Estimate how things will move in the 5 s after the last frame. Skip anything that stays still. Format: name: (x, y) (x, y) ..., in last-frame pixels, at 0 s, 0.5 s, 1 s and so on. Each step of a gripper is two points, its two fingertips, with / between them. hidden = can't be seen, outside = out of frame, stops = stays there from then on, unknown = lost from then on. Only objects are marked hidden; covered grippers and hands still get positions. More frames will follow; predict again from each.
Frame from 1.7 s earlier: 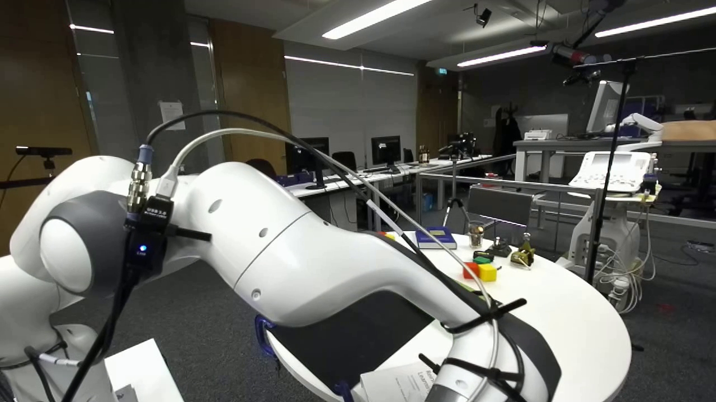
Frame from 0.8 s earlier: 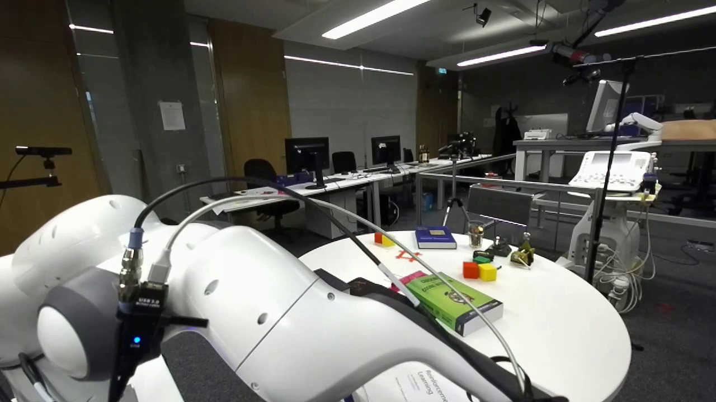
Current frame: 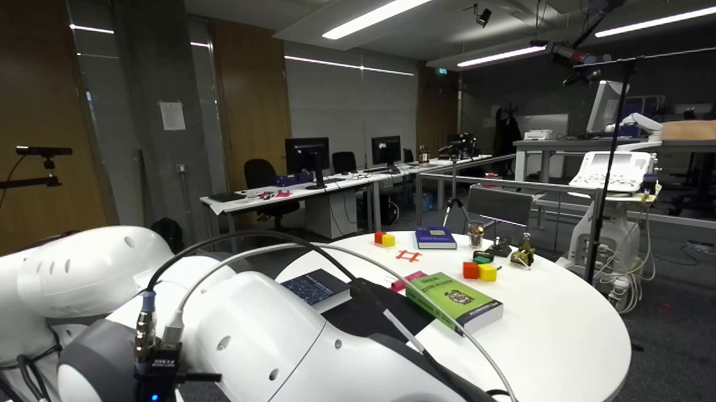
white book: (416, 392) (416, 392) (416, 392) (416, 392) (416, 392) (416, 392) (418, 392) (431, 388) (437, 387) (435, 389) (428, 394)
gripper: outside outside outside outside outside outside outside outside outside/(441, 401) outside outside

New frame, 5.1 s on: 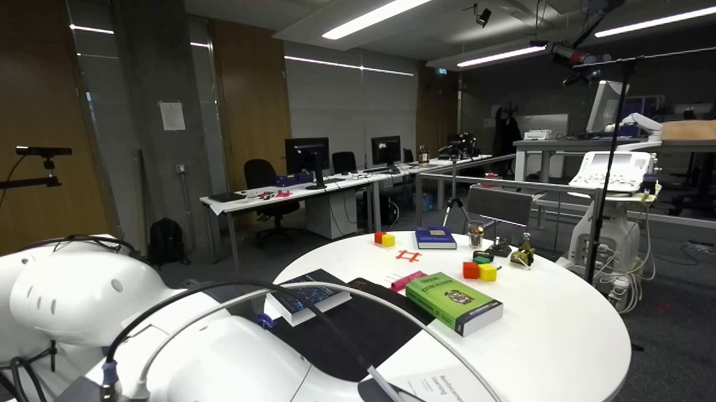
white book: (427, 395) (427, 395) (428, 395) (446, 383) (436, 365) (424, 347) (392, 333) (349, 321) (312, 321) (292, 315) (284, 306)
gripper: outside outside outside outside (468, 398)/(467, 375) (449, 373)/(449, 350) (415, 350)/(414, 329) (372, 335)/(370, 315) (332, 333)/(331, 314) (316, 326)/(314, 309) (306, 313)/(304, 296)

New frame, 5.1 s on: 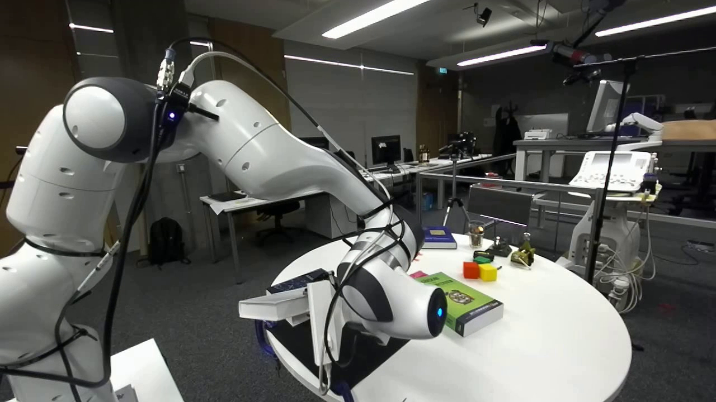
white book: (282, 304) (284, 315) (285, 320) (289, 326) (294, 328) (299, 310) (303, 292) (300, 278) (299, 275) (306, 275) (306, 278)
gripper: (306, 312)/(305, 296) (308, 320)/(307, 303) (309, 329)/(308, 312) (313, 340)/(312, 323) (317, 336)/(314, 320) (320, 317)/(315, 302) (324, 288)/(318, 275) (317, 280)/(312, 268) (313, 277)/(309, 265) (315, 284)/(312, 272) (313, 289)/(312, 277)

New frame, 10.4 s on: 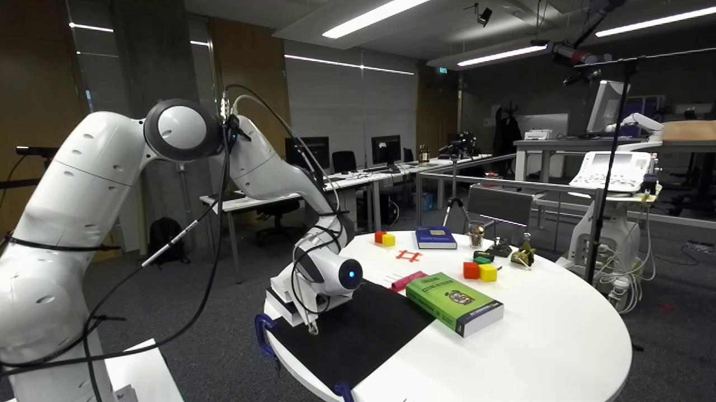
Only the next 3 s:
gripper: (311, 297)/(299, 274) (311, 303)/(296, 282) (316, 296)/(296, 277) (311, 288)/(288, 273) (320, 275)/(294, 264) (323, 253)/(296, 242) (323, 254)/(296, 244)

